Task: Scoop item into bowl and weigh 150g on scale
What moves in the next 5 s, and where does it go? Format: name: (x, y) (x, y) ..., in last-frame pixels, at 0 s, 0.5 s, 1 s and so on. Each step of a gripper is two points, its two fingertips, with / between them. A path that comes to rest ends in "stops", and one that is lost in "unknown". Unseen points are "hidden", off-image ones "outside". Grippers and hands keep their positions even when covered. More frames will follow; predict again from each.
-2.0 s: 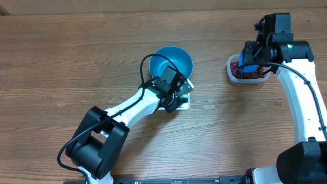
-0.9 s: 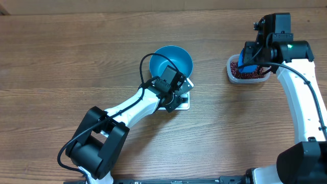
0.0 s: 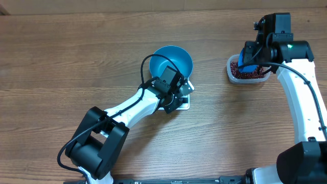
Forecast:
robot's left gripper: (174, 100)/(174, 100) (174, 100)/(174, 100) (174, 100)/(174, 100) (172, 102)/(172, 103) (173, 99)/(173, 99) (157, 91)/(173, 113) (147, 89)/(165, 111) (141, 86)/(162, 109) (133, 83)/(159, 99) (135, 86)/(160, 101) (135, 86)/(160, 101)

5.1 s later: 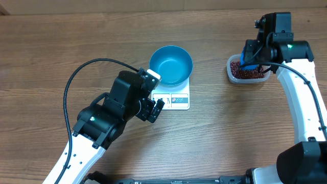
blue measuring scoop: (250, 57) (261, 62) (262, 67) (262, 67) (262, 68) (262, 68) (262, 67) (261, 67) (259, 68) (256, 68) (252, 68)
robot's left gripper: (135, 86)/(160, 101) (135, 86)/(160, 101) (135, 86)/(160, 101) (136, 82)/(161, 97) (138, 74)/(164, 89) (137, 78)/(162, 93) stops
robot's right gripper: (252, 52)/(252, 52) (262, 55)/(262, 55) (259, 60)/(259, 60) (259, 60)/(259, 60) (258, 60)/(258, 60) (258, 60)/(258, 60) (261, 58)/(261, 58) (259, 60)/(259, 60) (255, 61)/(255, 61) (248, 63)/(248, 63) (244, 65)/(244, 65)

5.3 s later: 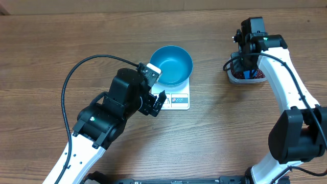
blue measuring scoop: (250, 68) (248, 68) (247, 68) (245, 68) (244, 68) (246, 68) (246, 68) (249, 64) (254, 61) (255, 56) (243, 49)
robot's right gripper: (241, 65)/(242, 65) (238, 66)/(238, 66) (241, 65)/(241, 65) (241, 66)/(241, 66) (241, 68)/(241, 68) (249, 70)/(249, 70) (250, 69)/(250, 69) (256, 64)/(256, 64) (267, 64)/(267, 64) (268, 59)/(268, 59) (266, 55)/(266, 55)

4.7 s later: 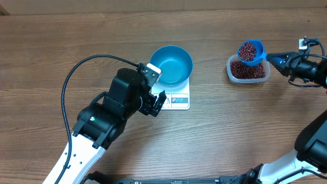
blue measuring scoop: (254, 53) (235, 47) (215, 41) (196, 37) (179, 45) (177, 54) (176, 59) (176, 61) (178, 61) stops
robot's right gripper: (267, 57)/(267, 57) (260, 54)/(260, 54) (238, 45)/(238, 45) (206, 41)/(206, 41) (191, 45)/(191, 45) (187, 54)/(187, 54) (185, 60)/(185, 60) (180, 63)/(180, 63) (182, 62)/(182, 62) (185, 59)/(185, 59) (188, 61)/(188, 61)

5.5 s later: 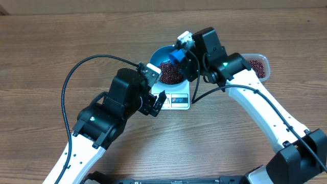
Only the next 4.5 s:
blue measuring scoop: (178, 58) (179, 57) (179, 56) (187, 51) (225, 30) (253, 25) (265, 44) hidden hidden hidden
robot's right gripper: (183, 63)/(183, 63) (179, 64)/(179, 64) (178, 62)/(178, 62) (184, 52)/(184, 52) (204, 34)/(204, 34) (257, 34)/(257, 34) (268, 52)/(268, 52) (260, 62)/(260, 62) (256, 65)/(256, 65) (251, 68)/(252, 68)

